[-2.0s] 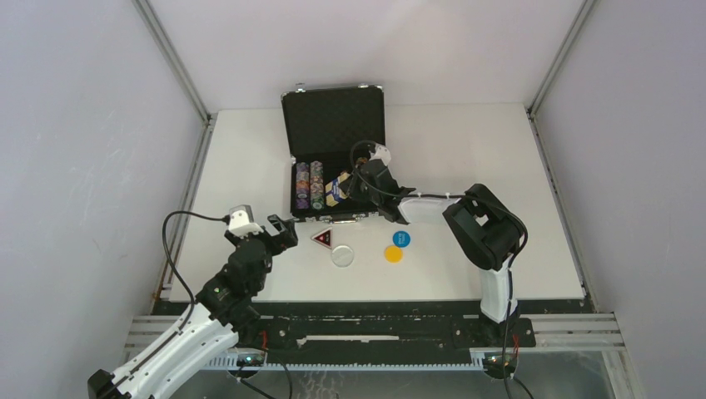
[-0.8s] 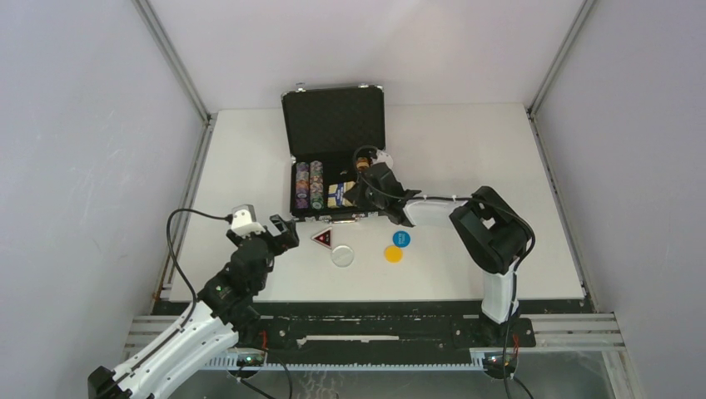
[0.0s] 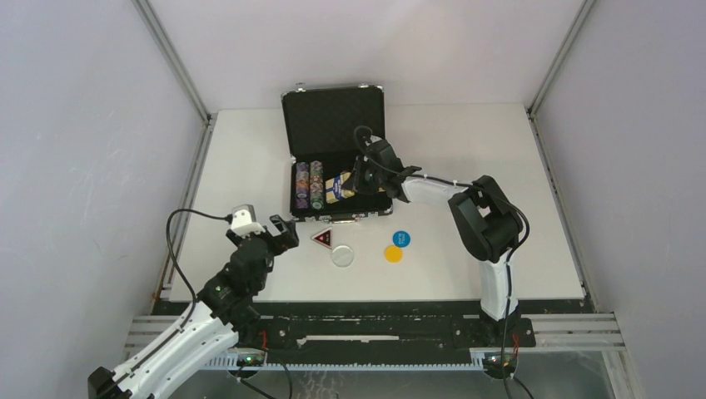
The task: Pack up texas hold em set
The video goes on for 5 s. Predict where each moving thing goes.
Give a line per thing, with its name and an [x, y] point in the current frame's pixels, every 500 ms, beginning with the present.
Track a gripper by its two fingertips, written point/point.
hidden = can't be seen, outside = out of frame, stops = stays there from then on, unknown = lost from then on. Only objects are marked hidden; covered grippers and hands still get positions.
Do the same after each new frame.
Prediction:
robot's right gripper: [345, 189]/[347, 189] [349, 192]/[351, 193] [353, 187]/[355, 188] [350, 191]/[352, 192] [344, 191]/[356, 195] [353, 192]/[367, 194] [354, 199]/[363, 200] [347, 196]/[355, 196] [343, 186]/[349, 186] [334, 185]/[334, 185] [333, 188]/[336, 188]

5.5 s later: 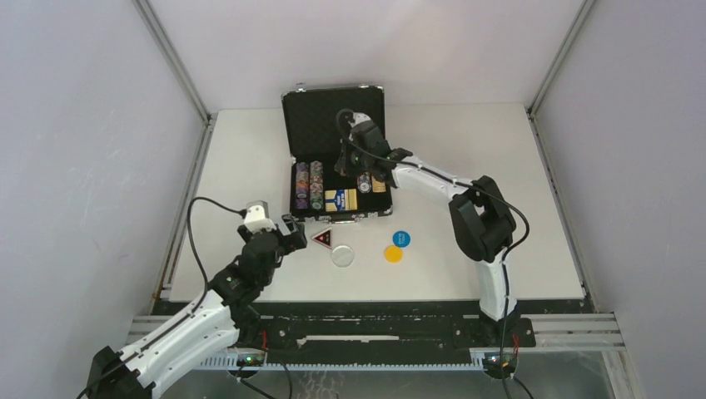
clear round dealer button: [343, 256] [343, 256] [343, 256] hidden hidden hidden hidden hidden hidden [343, 176] [343, 176]
robot's left gripper: [272, 230]/[300, 224] [273, 232]/[302, 226] [276, 234]/[304, 228] [265, 241]/[291, 227] [267, 241]/[292, 226] [267, 241]/[292, 226] [270, 240]/[295, 227] [274, 242]/[300, 231] [289, 234]/[316, 225] [301, 235]/[330, 230] [308, 237]/[336, 234]
robot's right gripper: [336, 169]/[336, 169] [335, 198]/[335, 198] [345, 198]/[369, 194] [329, 259]/[355, 246] [335, 259]/[353, 251] [337, 246]/[355, 238] [328, 175]/[346, 169] [335, 172]/[352, 167] [337, 174]/[354, 169] [347, 166]/[369, 161] [357, 168]/[380, 164]

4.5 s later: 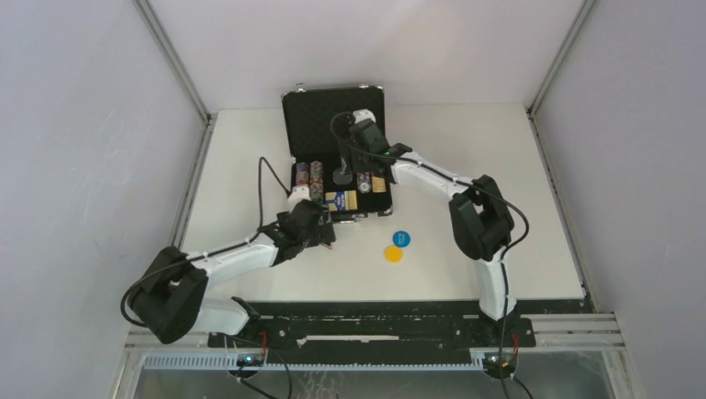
red and black triangular marker: [323, 238] hidden hidden hidden hidden hidden [338, 172] hidden hidden [336, 172] [336, 172]
robot's left gripper: [302, 235]/[330, 230] [308, 237]/[336, 234] [313, 237]/[332, 237] [311, 224]/[331, 223] [320, 186]/[339, 184] [329, 166]/[347, 165] [322, 168]/[345, 167] [323, 176]/[348, 176] [313, 181]/[341, 179] [314, 202]/[342, 202] [313, 209]/[342, 210]
robot's right gripper: [348, 165]/[370, 160] [357, 168]/[380, 164] [359, 171]/[382, 166] [362, 172]/[385, 168] [374, 169]/[398, 167] [384, 186]/[407, 184] [392, 195]/[416, 193] [396, 218]/[420, 215] [388, 235]/[413, 232] [389, 243]/[413, 239] [393, 240]/[409, 237]

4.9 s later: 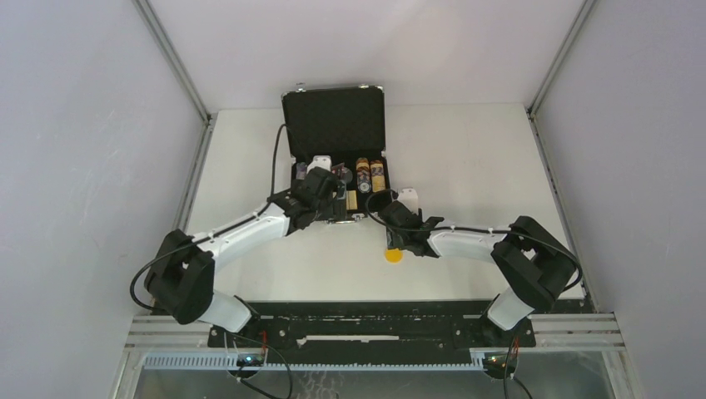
robot's left gripper: [313, 208]/[342, 209] [315, 214]/[343, 215] [309, 213]/[338, 213] [295, 225]/[324, 223] [300, 224]/[328, 223] [347, 225]/[376, 231] [371, 232]/[399, 241] [382, 247]/[409, 260] [386, 250]/[404, 259] [387, 252]/[401, 259] [382, 251]/[396, 258]
robot's right gripper: [393, 240]/[409, 238] [394, 239]/[410, 237] [372, 213]/[388, 210] [338, 195]/[352, 191] [342, 198]/[364, 191] [417, 174]/[443, 176] [431, 193]/[456, 197] stops

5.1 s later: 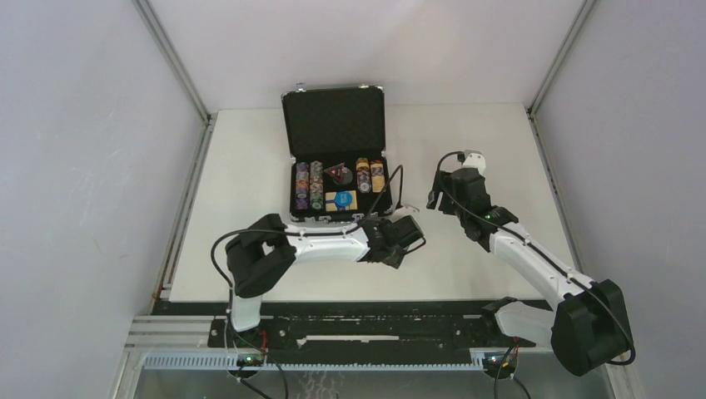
robot's left gripper: [382, 250]/[395, 257] [370, 231]/[385, 236] [343, 198]/[359, 201] [325, 181]/[341, 182] [326, 187]/[341, 188] [319, 178]/[345, 178] [301, 188]/[329, 185] [298, 203]/[325, 201] [300, 203]/[326, 201] [300, 204]/[327, 201] [290, 208]/[318, 203]
robot's right gripper: [431, 195]/[456, 198] [430, 196]/[454, 199] [429, 196]/[453, 199] [429, 198]/[453, 200] [429, 199]/[453, 202] [424, 200]/[446, 202] [395, 192]/[395, 192] [381, 198]/[381, 198] [379, 182]/[379, 182] [378, 180]/[378, 180] [376, 140]/[393, 139]

